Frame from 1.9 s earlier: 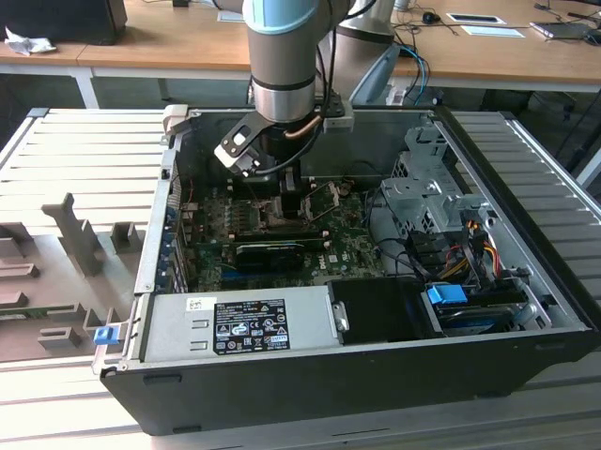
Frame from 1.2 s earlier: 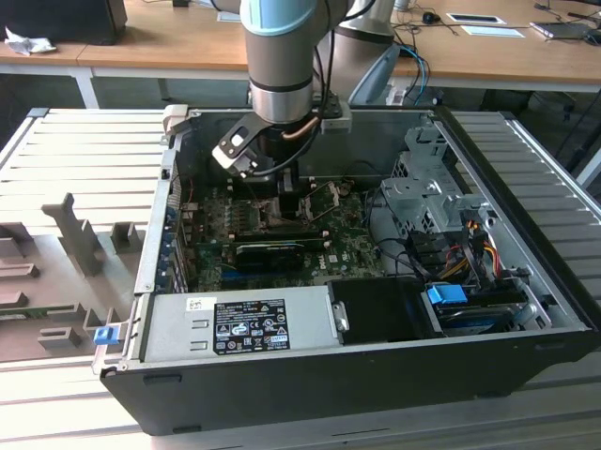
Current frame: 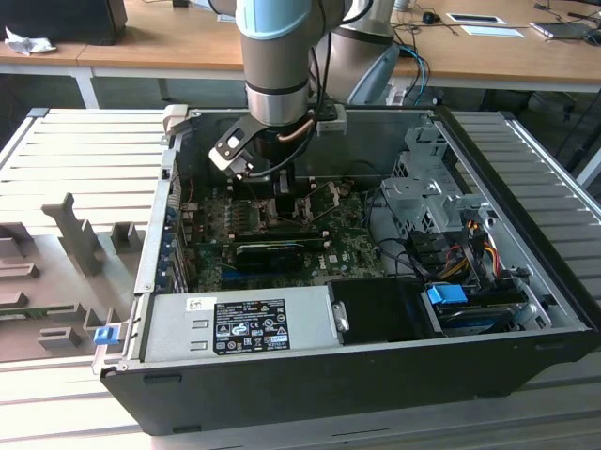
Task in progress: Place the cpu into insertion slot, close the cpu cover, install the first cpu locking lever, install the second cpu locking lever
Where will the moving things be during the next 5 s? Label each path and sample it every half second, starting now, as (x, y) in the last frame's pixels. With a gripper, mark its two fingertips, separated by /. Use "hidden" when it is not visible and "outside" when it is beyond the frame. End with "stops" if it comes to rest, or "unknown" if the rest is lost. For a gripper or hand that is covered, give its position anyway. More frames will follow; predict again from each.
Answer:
gripper: (287, 228)/(285, 208) (287, 230)/(285, 210) (287, 231)/(285, 212) (288, 232)/(286, 212) (288, 232)/(286, 212) (288, 233)/(285, 210) (288, 231)/(285, 208) (287, 224)/(286, 215) (287, 218)/(287, 218) stops

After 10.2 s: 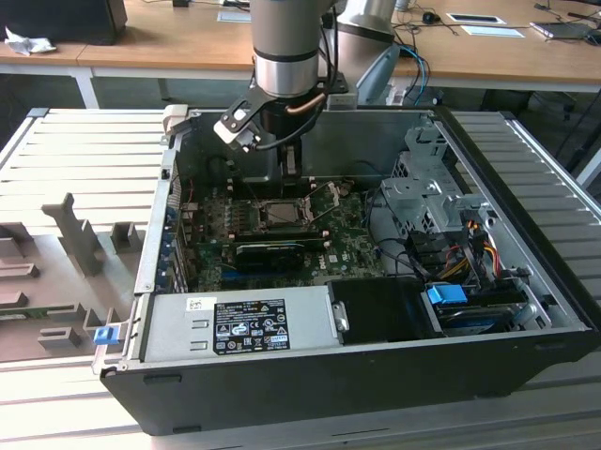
gripper: (291, 201)/(291, 201) (292, 198)/(292, 198) (293, 197)/(293, 197) (294, 195)/(294, 194) (294, 193)/(294, 193) (295, 193)/(295, 193) (296, 193)/(296, 192) (296, 192)/(296, 192) (298, 192)/(298, 192) (307, 192)/(307, 191) (315, 191)/(315, 191)

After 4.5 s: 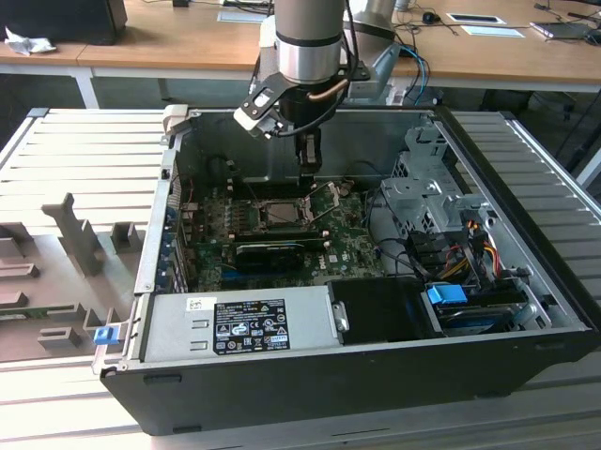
gripper: (307, 192)/(307, 191) (315, 191)/(315, 191) (324, 191)/(324, 190) (330, 192)/(330, 191) (342, 193)/(342, 193) (352, 195)/(352, 195) (351, 200)/(351, 200) (350, 200)/(350, 200) (347, 199)/(347, 199) (342, 200)/(342, 199) (337, 200)/(337, 200)

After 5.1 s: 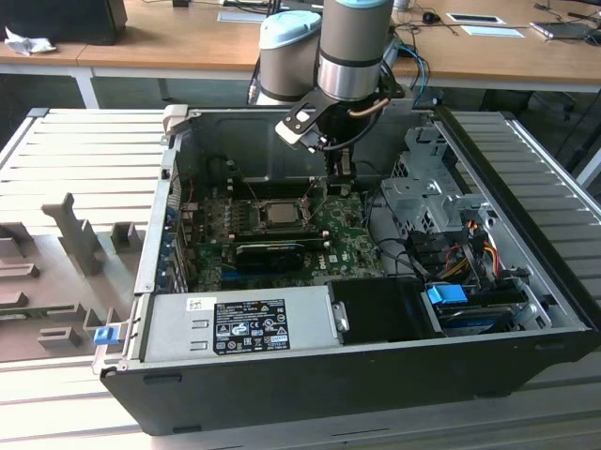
metal CPU socket cover: (315, 198) (314, 198) (311, 197) (308, 197) (294, 205) (281, 213) stops
gripper: (336, 200)/(336, 200) (334, 200)/(334, 200) (329, 200)/(329, 200) (323, 201)/(323, 200) (317, 201)/(317, 201) (313, 201)/(313, 201) (308, 202)/(308, 201) (298, 206)/(298, 206) (294, 211)/(294, 210) (290, 214)/(290, 214) (287, 217)/(287, 216)

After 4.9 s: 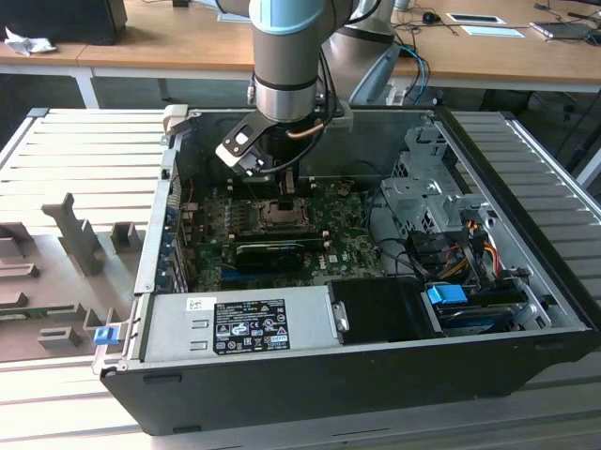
gripper: (288, 217)/(288, 216) (284, 217)/(284, 217) (277, 220)/(277, 220) (274, 224)/(274, 223) (274, 222)/(274, 222) (282, 218)/(282, 218) (285, 218)/(284, 218) (285, 217)/(285, 216) (285, 212)/(285, 212) (285, 210)/(285, 209) (285, 206)/(285, 206)

